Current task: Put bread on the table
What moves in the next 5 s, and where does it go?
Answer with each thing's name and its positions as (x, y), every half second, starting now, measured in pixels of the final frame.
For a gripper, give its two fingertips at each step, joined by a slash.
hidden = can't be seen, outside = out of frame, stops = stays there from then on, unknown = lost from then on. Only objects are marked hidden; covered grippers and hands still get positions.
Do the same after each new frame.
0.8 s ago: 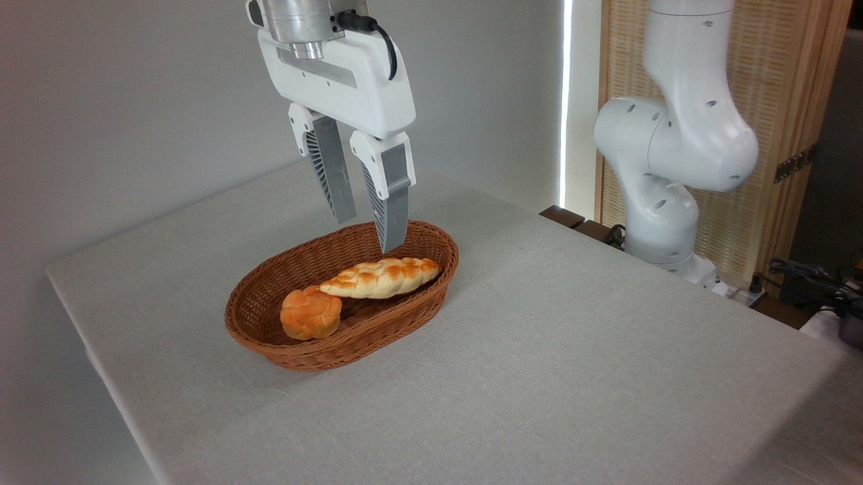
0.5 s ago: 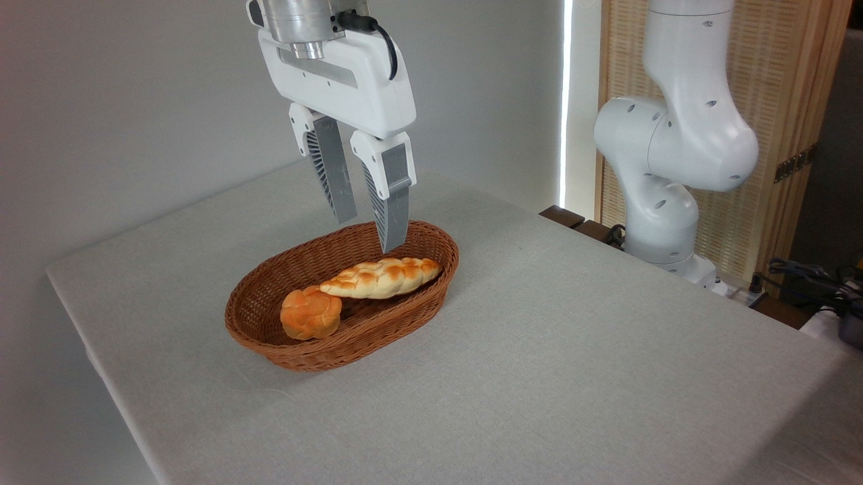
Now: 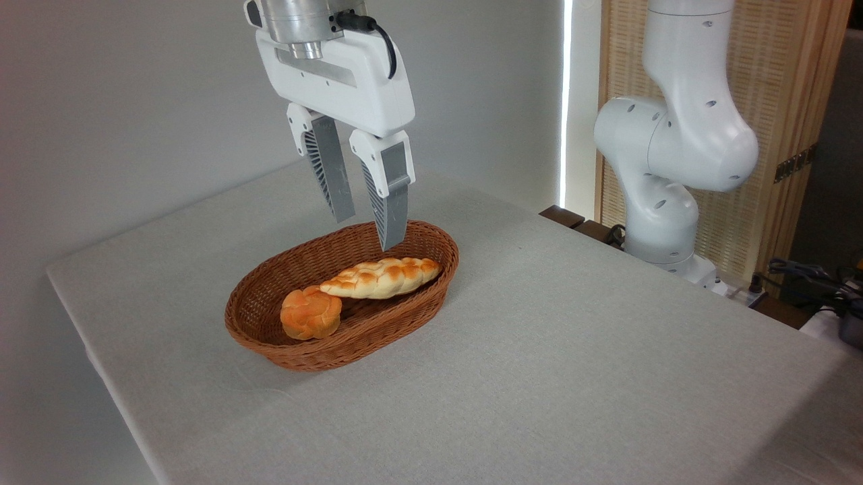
braided bread loaf: (382, 279) (382, 279) (382, 279) (381, 280) (380, 280) (379, 279) (376, 252) (365, 331) (357, 381) (350, 396) (343, 412)
robot gripper: (345, 220)/(392, 249) (311, 226)/(349, 253) (351, 249)/(377, 272) (365, 265)/(386, 290) (368, 271)/(387, 296) (371, 273)/(382, 290) (368, 245)/(384, 259) (357, 324)/(376, 339) (349, 374)/(369, 392) (345, 378)/(371, 402) (341, 347)/(379, 378)

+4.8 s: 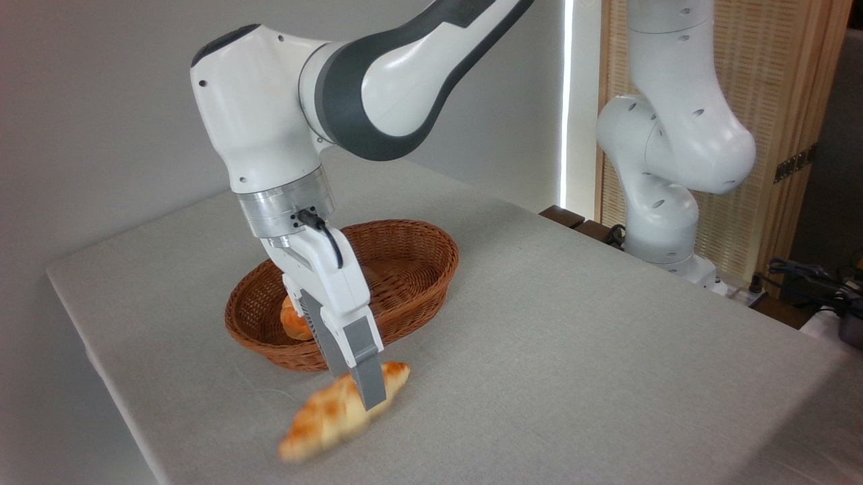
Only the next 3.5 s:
robot gripper: (341, 376)/(376, 407) (341, 304)/(382, 335) (341, 233)/(388, 262) (341, 233)/(388, 261) (340, 243)/(387, 271) stops

